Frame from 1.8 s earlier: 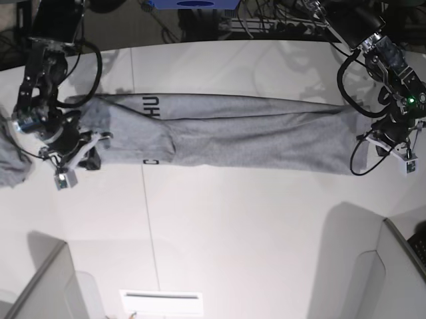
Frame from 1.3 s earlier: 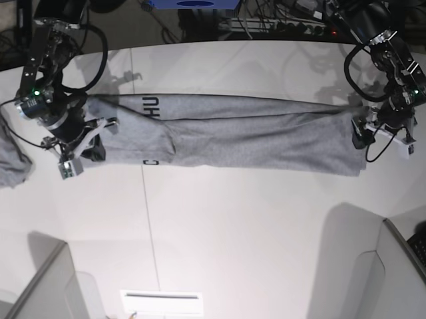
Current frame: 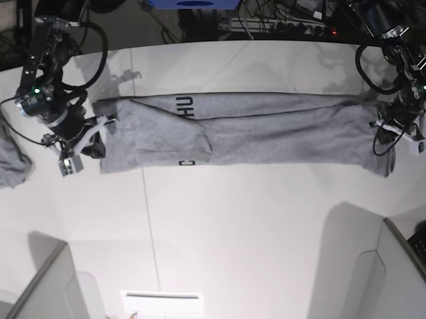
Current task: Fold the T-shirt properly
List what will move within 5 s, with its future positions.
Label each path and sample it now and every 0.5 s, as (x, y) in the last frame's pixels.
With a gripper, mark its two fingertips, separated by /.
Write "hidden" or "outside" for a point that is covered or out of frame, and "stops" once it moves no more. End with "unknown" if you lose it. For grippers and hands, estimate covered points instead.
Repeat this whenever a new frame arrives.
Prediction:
grey T-shirt with black lettering: (242, 130) (228, 131) (214, 131) stops
robot's left gripper: (383, 141)/(381, 141) (331, 145)/(328, 145) (264, 137)/(261, 136) (250, 138)/(247, 137) (250, 138)/(247, 138) (251, 145)/(244, 144) (219, 139)/(195, 130) (291, 132)/(291, 132) (305, 105)/(305, 105) (362, 112)/(362, 112) (390, 95)/(390, 95)
robot's right gripper: (102, 161)/(102, 161) (104, 162)/(104, 162) (104, 162)/(104, 162) (104, 161)/(104, 161) (108, 158)/(108, 158) (105, 158)/(105, 158) (105, 158)/(105, 158) (102, 160)/(102, 160) (93, 146)/(82, 143) (104, 141)/(97, 137) (111, 146)/(101, 141)

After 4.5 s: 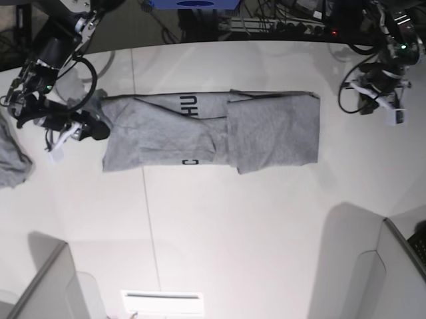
grey T-shirt with black lettering: (212, 130) (212, 130) (212, 130) (212, 130) (215, 133) (239, 133) (257, 133) (266, 133) (267, 131) (268, 129) (271, 126)
robot's left gripper: (362, 112)/(362, 112) (390, 95)/(390, 95) (389, 102)/(389, 102) (355, 115)/(355, 115) (326, 129)/(326, 129) (317, 125)/(317, 125) (320, 122)/(320, 122) (320, 111)/(320, 111) (338, 83)/(338, 83) (394, 71)/(394, 71) (421, 74)/(421, 74)
robot's right gripper: (104, 141)/(97, 137) (111, 146)/(101, 141) (132, 139)/(122, 135) (128, 137)/(127, 136) (137, 157)/(135, 157) (209, 149)/(206, 149) (271, 137)/(269, 138) (302, 136)/(300, 138) (291, 140)/(289, 141) (318, 123)/(296, 133) (355, 92)/(337, 111)

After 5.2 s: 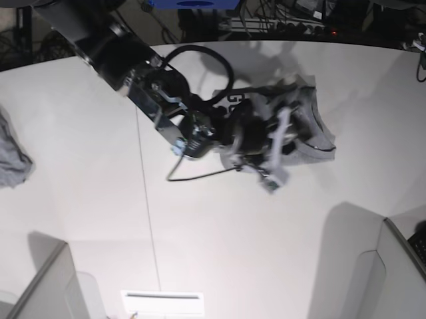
grey T-shirt with black lettering: (271, 126) (271, 126) (271, 126) (271, 126) (271, 126) (271, 126) (271, 126) (266, 124) (244, 115) (218, 110) (211, 116)
robot's left gripper: (424, 67)/(424, 67) outside outside outside (389, 83)/(389, 83) (345, 119)/(314, 116) (312, 121)/(287, 124) (293, 125)/(290, 124) (259, 141)/(257, 137) (216, 145)/(217, 141) (210, 149)/(211, 145)
robot's right gripper: (313, 139)/(298, 149) (305, 97)/(305, 97) (299, 116)/(299, 116) (317, 88)/(317, 88) (264, 153)/(263, 153) (190, 128)/(190, 128) (180, 116)/(180, 116) (141, 111)/(141, 111) (101, 104)/(100, 104) (87, 79)/(87, 79) (87, 76)/(87, 76)

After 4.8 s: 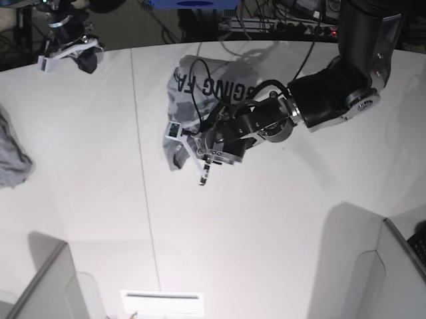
grey T-shirt with black lettering: (209, 112) (214, 122) (217, 126) stops
robot's left gripper: (207, 144)/(208, 140) (215, 151)/(216, 147) (215, 170)/(219, 152) (209, 232)/(205, 199) (258, 186)/(258, 186) (251, 112)/(251, 112) (264, 36)/(264, 36) outside outside outside outside
robot's right gripper: (88, 75)/(87, 75) (87, 82)/(87, 82) (88, 79)/(87, 79) (87, 81)/(87, 81) (97, 98)/(96, 98) (45, 107)/(45, 107) (46, 54)/(46, 54) outside outside outside outside

